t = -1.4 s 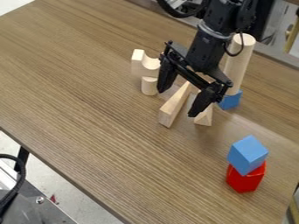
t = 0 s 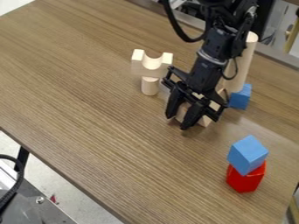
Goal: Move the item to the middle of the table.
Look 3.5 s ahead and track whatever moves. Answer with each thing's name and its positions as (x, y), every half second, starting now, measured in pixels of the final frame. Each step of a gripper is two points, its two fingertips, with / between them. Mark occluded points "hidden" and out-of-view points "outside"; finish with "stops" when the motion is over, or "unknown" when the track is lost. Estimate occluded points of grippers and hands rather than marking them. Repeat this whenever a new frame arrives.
long rectangular wooden block: (192, 104) (193, 97) (192, 96) (178, 89) (167, 72) (158, 56) (148, 58) (145, 61)
long wooden cylinder: (241, 63) (237, 84) (239, 144) (240, 157) stops
blue cube: (240, 96) (263, 103) (270, 104) stops
red hexagonal block: (246, 175) (246, 175) (246, 175) (246, 181) stops
black robot gripper: (168, 117)/(183, 129) (169, 112)/(185, 123) (169, 113)/(187, 123) (157, 108)/(176, 116) (149, 91)/(169, 99) (140, 77)/(161, 82) (132, 78)/(152, 83) (130, 81)/(149, 85)

